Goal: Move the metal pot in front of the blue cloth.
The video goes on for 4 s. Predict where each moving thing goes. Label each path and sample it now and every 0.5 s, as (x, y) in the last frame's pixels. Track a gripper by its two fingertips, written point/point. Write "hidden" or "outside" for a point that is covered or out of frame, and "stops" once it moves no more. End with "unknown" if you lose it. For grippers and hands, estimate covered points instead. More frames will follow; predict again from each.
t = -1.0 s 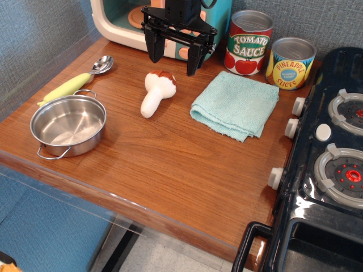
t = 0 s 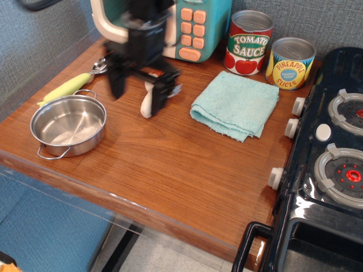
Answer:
metal pot: (69, 125) (69, 125) (69, 125) (72, 125) (94, 115) (131, 129) (170, 155) (175, 156) (178, 156)
black robot gripper: (117, 98)/(155, 115) (87, 119)/(125, 132) (79, 131)/(117, 142) (97, 132)/(113, 137) (117, 117)/(125, 123) (158, 133)/(167, 140) (196, 160)/(206, 167) (198, 164)/(213, 172) (199, 152)/(236, 175)

